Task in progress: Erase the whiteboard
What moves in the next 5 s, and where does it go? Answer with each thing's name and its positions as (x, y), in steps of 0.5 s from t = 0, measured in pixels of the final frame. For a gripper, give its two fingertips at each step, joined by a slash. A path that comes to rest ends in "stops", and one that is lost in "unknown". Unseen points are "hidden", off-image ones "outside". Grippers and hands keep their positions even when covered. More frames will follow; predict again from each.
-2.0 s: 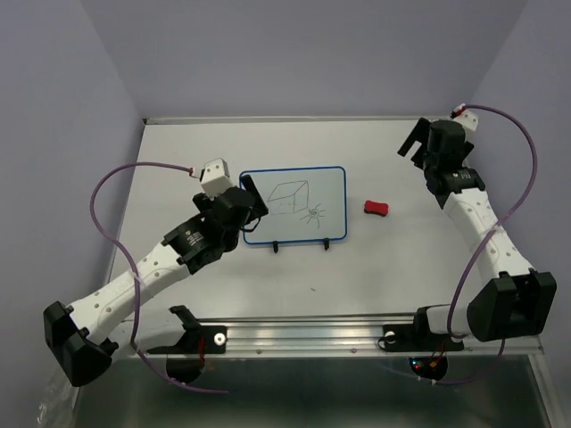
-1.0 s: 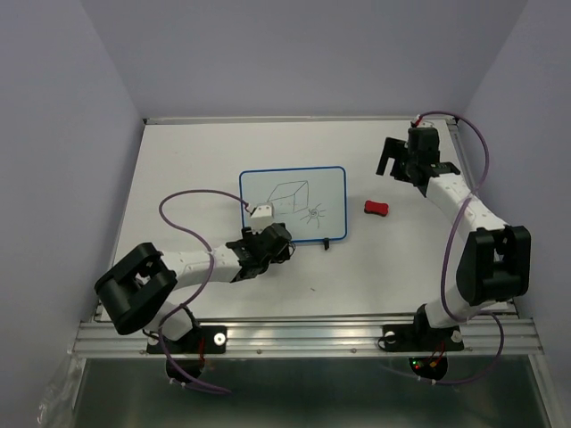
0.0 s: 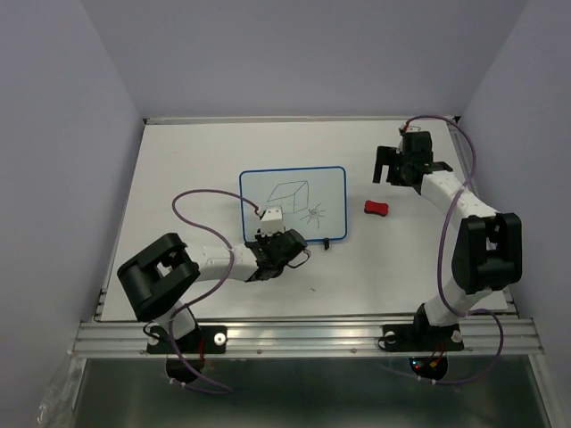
red eraser: (377, 209) (377, 209) (377, 209) (377, 209) (376, 209) (376, 209) (375, 208) (376, 201) (324, 186) (307, 192) (303, 209)
robot's right gripper: (375, 176)/(402, 179) (371, 181)/(397, 179) (368, 209)/(389, 197) (365, 218)/(383, 204) (365, 219)/(383, 204) (367, 212)/(382, 199) (369, 211)/(376, 205) (372, 203)/(378, 199) (327, 181)/(334, 174) (307, 194)/(314, 188) (306, 225)/(314, 219)

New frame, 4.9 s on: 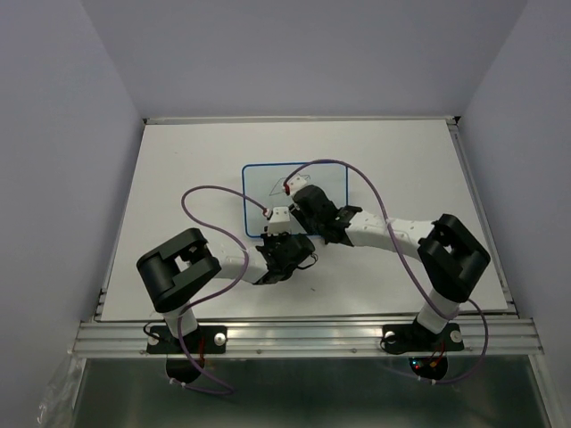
red eraser: (302, 210) (313, 199) (313, 203) (320, 206) (321, 203) (320, 204) (324, 197) (311, 203) (329, 186) (309, 200) (309, 201)
robot's right gripper: (305, 221)/(313, 215) (317, 213)/(326, 209) (312, 208)/(321, 204) (317, 217)/(326, 214) (320, 204)/(329, 201) (314, 213)/(323, 209) (327, 198)/(336, 195) (307, 208)/(315, 204) (326, 189)/(336, 187) (306, 203)/(314, 199) (305, 208)/(314, 203)

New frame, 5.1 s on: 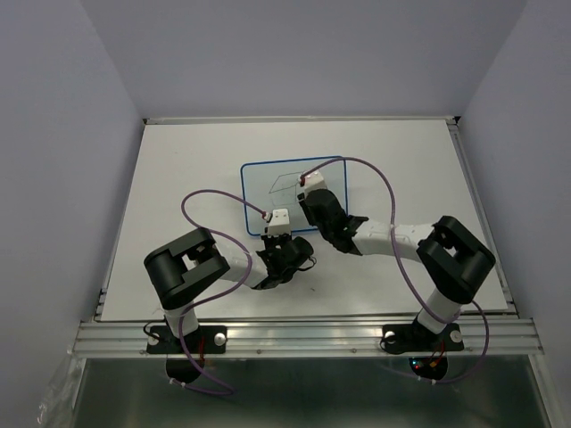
red eraser: (310, 201) (309, 194) (309, 190) (319, 179) (318, 188) (322, 171) (322, 185) (317, 204) (331, 186) (335, 181) (308, 191)
robot's right gripper: (309, 204)/(318, 200) (314, 188)/(323, 184) (305, 193)/(313, 188) (315, 181)/(324, 177) (312, 195)/(320, 191) (315, 174)/(324, 170) (316, 193)/(325, 189) (307, 215)/(316, 211) (327, 193)/(336, 191) (335, 187)/(344, 186) (303, 199)/(312, 195)

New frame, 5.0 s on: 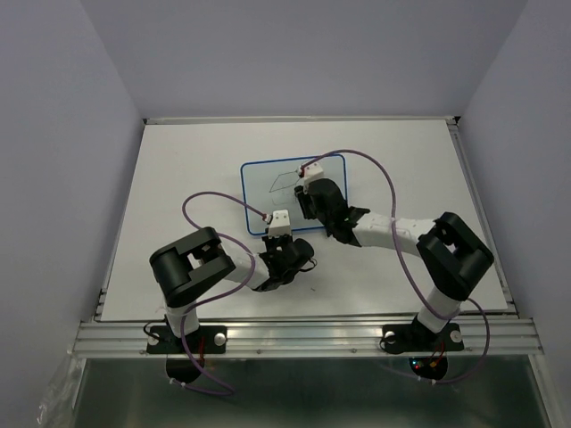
red eraser: (306, 192) (297, 200) (309, 168) (287, 186) (296, 169) (285, 177) (271, 190) (287, 160) (268, 188) (271, 169) (269, 167)
robot's right gripper: (301, 200)/(309, 195) (293, 207)/(301, 202) (305, 171)/(314, 167) (277, 198)/(284, 192) (294, 178)/(303, 174) (298, 170)/(307, 166) (274, 201)/(282, 195) (288, 170)/(296, 165) (270, 200)/(277, 194) (275, 183)/(284, 179) (283, 171)/(292, 167)

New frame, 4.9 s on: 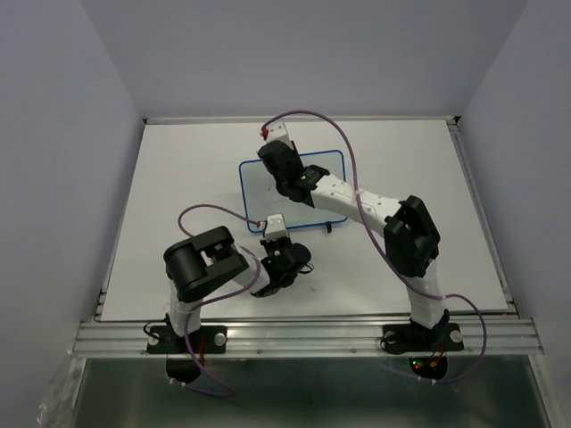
red eraser: (271, 161) (262, 182) (282, 161) (289, 153) (288, 184) (291, 195) (302, 185) (319, 171) (327, 163) (322, 166) (319, 169)
robot's left gripper: (277, 234)/(281, 233) (278, 233)/(282, 232) (278, 233)/(282, 232) (278, 233)/(282, 232) (278, 233)/(282, 232) (278, 233)/(282, 232) (272, 235)/(291, 230) (264, 247)/(292, 245) (209, 183)/(235, 175) (233, 171)/(254, 175) (242, 173)/(256, 183)
robot's right gripper: (283, 167)/(293, 164) (269, 193)/(277, 187) (278, 183)/(287, 179) (288, 160)/(297, 156) (291, 196)/(299, 191) (290, 217)/(298, 212) (300, 196)/(309, 191) (313, 180)/(323, 177) (321, 170)/(331, 167) (316, 173)/(326, 170) (313, 177)/(323, 173)

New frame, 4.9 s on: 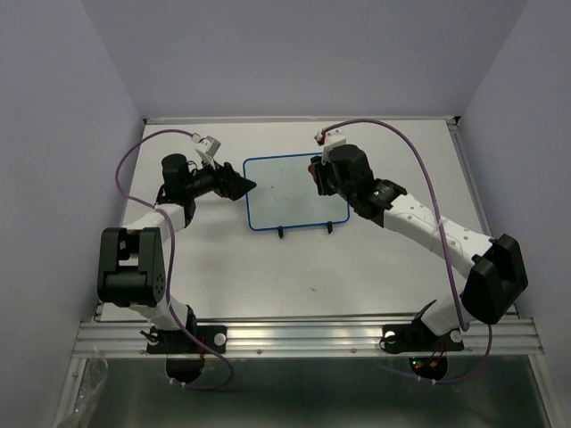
red eraser: (319, 169) (316, 172) (313, 175) (307, 177) (293, 171) (278, 174) (287, 168) (279, 180) (271, 198) (297, 189) (286, 203)
robot's left gripper: (241, 175)/(256, 183) (246, 172)/(256, 181) (251, 179)/(256, 184) (252, 183)/(255, 187) stops
robot's right gripper: (314, 176)/(324, 172) (312, 179)/(321, 175) (310, 181)/(319, 177) (304, 187)/(313, 182) (291, 175)/(299, 170) (276, 183)/(284, 178) (289, 174)/(298, 171) (284, 179)/(293, 175) (274, 211)/(282, 206) (305, 190)/(314, 188) (278, 213)/(286, 208)

